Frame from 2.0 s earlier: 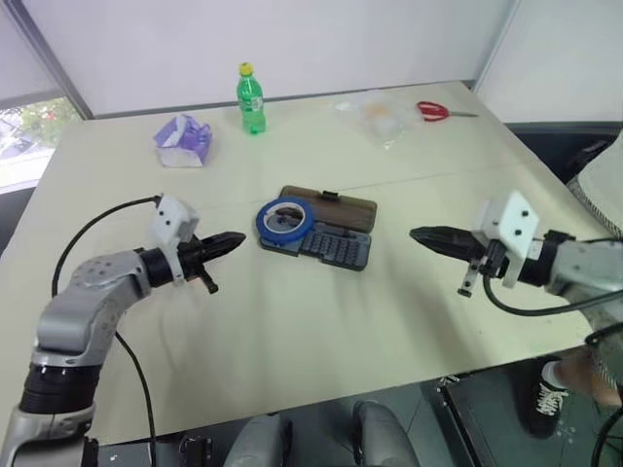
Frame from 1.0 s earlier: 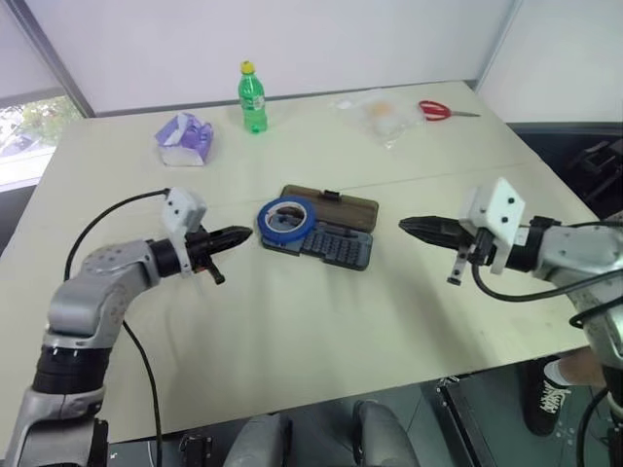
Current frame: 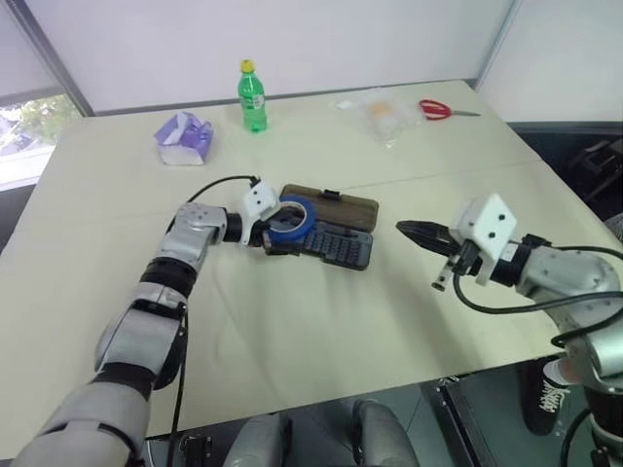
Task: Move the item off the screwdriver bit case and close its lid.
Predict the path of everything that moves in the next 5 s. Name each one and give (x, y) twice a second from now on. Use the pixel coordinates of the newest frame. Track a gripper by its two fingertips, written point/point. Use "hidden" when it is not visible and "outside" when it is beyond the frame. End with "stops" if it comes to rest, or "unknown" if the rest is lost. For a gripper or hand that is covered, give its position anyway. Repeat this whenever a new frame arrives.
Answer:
blue tape roll: (285, 219) (285, 219) (260, 211) (168, 201) (48, 281) (31, 294) (29, 300) (22, 307) (16, 312) (11, 317) (11, 317)
screwdriver bit case with brown lid: (319, 228) (319, 228) (318, 227) (313, 227) (318, 228) (321, 228) (316, 227) (310, 227) (307, 227) stops
left gripper: (299, 211)/(302, 246) (300, 216)/(300, 238) (275, 210)/(279, 226) (182, 196)/(191, 205) (73, 254)/(81, 260) (29, 271)/(76, 267) (163, 222)/(201, 229) (228, 217)/(259, 233) (235, 221)/(265, 240) (243, 225)/(272, 246) (231, 209)/(264, 229)
right gripper: (396, 227)/(396, 224) (398, 228)/(398, 225) (395, 228)/(395, 225) (385, 233)/(385, 230) (369, 235)/(369, 232) (368, 239)/(368, 236) (364, 208)/(374, 198) (352, 196)/(373, 179) (347, 200)/(366, 185) (343, 203)/(358, 191) (341, 199)/(354, 189)

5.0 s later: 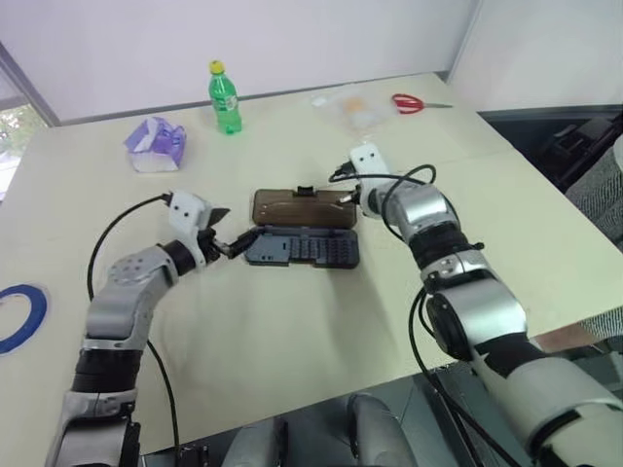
blue tape roll: (11, 317) (11, 317) (19, 309) (19, 309) (18, 310) (17, 311) (21, 308) (25, 305) stops
screwdriver bit case with brown lid: (303, 229) (307, 280) (315, 295) (321, 303) (323, 306) (322, 306) (324, 306) (325, 306) (327, 306) (323, 301) (320, 295)
left gripper: (231, 209)/(264, 229) (215, 189)/(247, 205) (216, 189)/(248, 205) (219, 190)/(251, 208) (236, 203)/(264, 225) (268, 240)/(284, 264) (289, 309)/(289, 312) (289, 344)/(288, 348) (298, 340)/(297, 343) (288, 306)/(287, 309) (278, 269)/(278, 273)
right gripper: (341, 199)/(354, 189) (336, 230)/(344, 218) (348, 241)/(354, 230) (354, 252)/(362, 239) (352, 250)/(365, 234) (348, 233)/(372, 211) (350, 225)/(378, 201) (343, 237)/(367, 210) (326, 262)/(336, 228) (328, 260)/(334, 232) (330, 255)/(331, 234)

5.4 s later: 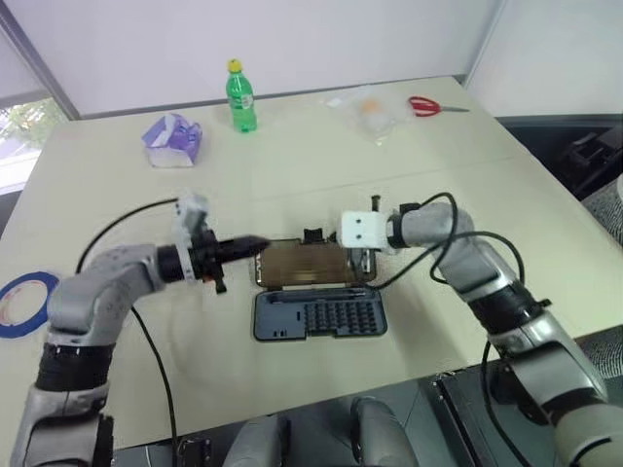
blue tape roll: (25, 305) (25, 305) (21, 308) (17, 311) (17, 311) (16, 312) (15, 313) (16, 312) (17, 311) (19, 310) (23, 307)
screwdriver bit case with brown lid: (318, 290) (318, 292) (315, 293) (314, 293) (313, 293) (308, 290) (302, 287) (295, 281) (297, 274) (303, 276) (307, 283)
left gripper: (271, 240)/(271, 243) (267, 223)/(267, 226) (274, 284)/(274, 287) (282, 308)/(282, 311) (284, 310)/(284, 313) (274, 275)/(274, 278) (261, 230)/(261, 233) (252, 202)/(252, 205) (262, 240)/(262, 243) (272, 244)/(272, 247) (282, 256)/(282, 259)
right gripper: (331, 250)/(329, 236) (335, 249)/(330, 228) (336, 242)/(336, 231) (323, 247)/(334, 225) (320, 252)/(327, 231) (319, 249)/(322, 231) (317, 244)/(316, 230) (314, 236)/(310, 226) (313, 230)/(312, 216) (337, 230)/(340, 199) (349, 240)/(353, 205)

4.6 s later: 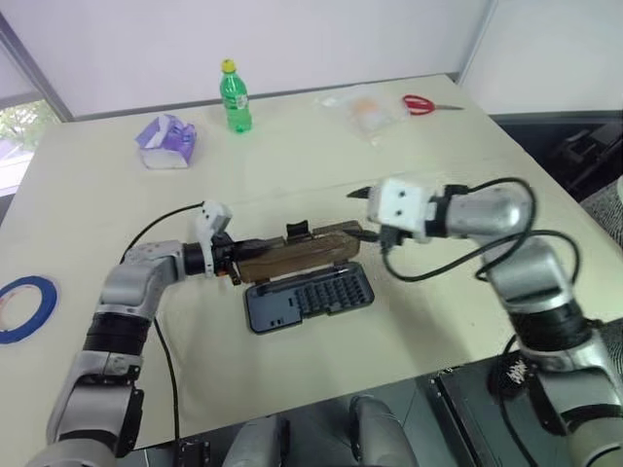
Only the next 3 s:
screwdriver bit case with brown lid: (305, 276) (308, 284) (311, 292) stops
left gripper: (274, 243)/(274, 246) (284, 259)/(284, 263) (295, 275)/(295, 279) (305, 263)/(305, 266) (308, 263)/(308, 266) (312, 263)/(311, 266) (313, 264)/(312, 267)
right gripper: (343, 231)/(347, 196) (350, 242)/(355, 207) (358, 253)/(364, 219) (354, 285)/(356, 253) (336, 294)/(340, 272) (317, 304)/(323, 290) (305, 309)/(312, 302)

